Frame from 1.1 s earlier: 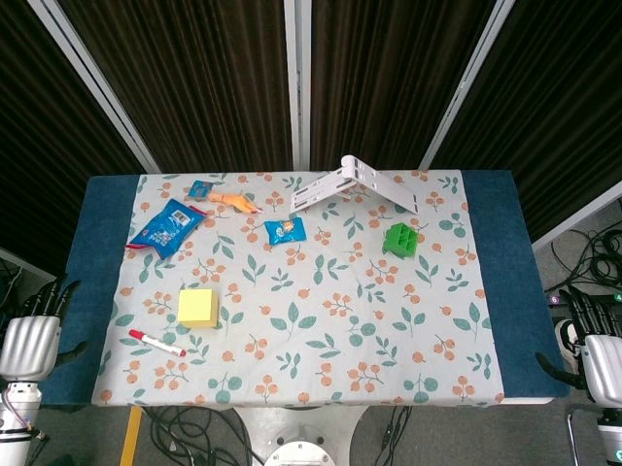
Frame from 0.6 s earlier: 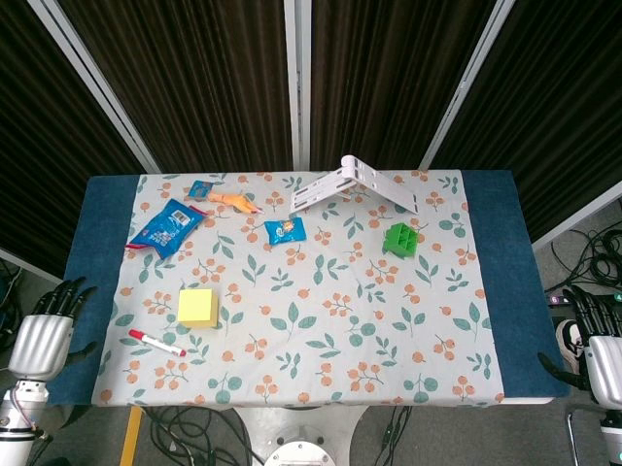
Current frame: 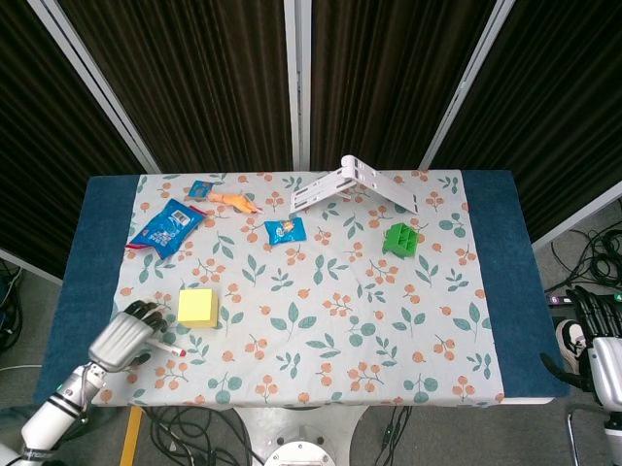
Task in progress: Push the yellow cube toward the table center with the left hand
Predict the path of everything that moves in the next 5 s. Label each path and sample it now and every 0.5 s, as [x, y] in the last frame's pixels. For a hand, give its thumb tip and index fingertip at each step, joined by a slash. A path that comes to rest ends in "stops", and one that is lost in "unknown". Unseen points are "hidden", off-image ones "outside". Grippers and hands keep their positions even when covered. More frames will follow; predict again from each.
yellow cube: [197, 308] [197, 308] [197, 308] [197, 308] [197, 308] [197, 308] [202, 307] [221, 301] [248, 295] [254, 294] [257, 294]
white marker with red cap: [157, 343] [157, 343] [157, 343] [157, 343] [155, 338] [142, 322] [160, 313] [179, 305] [204, 298] stops
left robot hand: [149, 356]/[166, 323] [155, 350]/[170, 329] [155, 348]/[167, 329] [155, 347]/[163, 330] [153, 343]/[157, 329] [139, 327]/[142, 315] [156, 319]/[160, 306] [175, 311]/[180, 298] [199, 303]/[205, 291] stops
right robot hand: [541, 354]/[567, 290] [540, 353]/[566, 289] [540, 353]/[565, 289] [539, 353]/[565, 289] [539, 353]/[564, 289] [542, 355]/[567, 290] [548, 358]/[573, 293] [550, 359]/[575, 296] [550, 359]/[575, 296] [541, 363]/[560, 297] [531, 366]/[543, 300]

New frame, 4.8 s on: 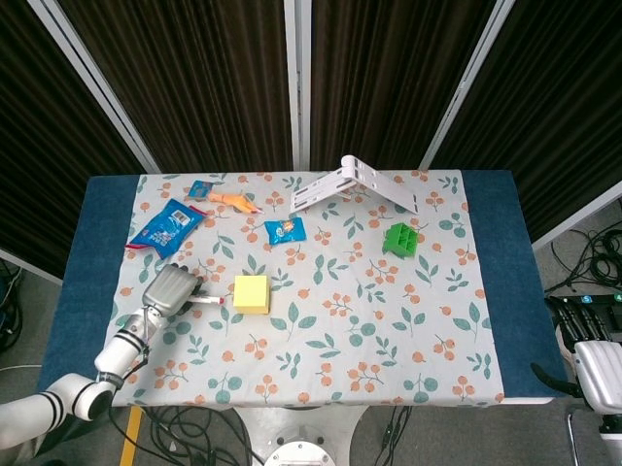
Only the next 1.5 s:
yellow cube: [252, 294] [264, 293] [293, 293] [319, 292]
white marker with red cap: [194, 299] [221, 293] [249, 291] [273, 289]
left robot hand: [191, 304]/[196, 291] [217, 298]/[223, 285] [245, 295]/[251, 283] [269, 293]/[275, 281]

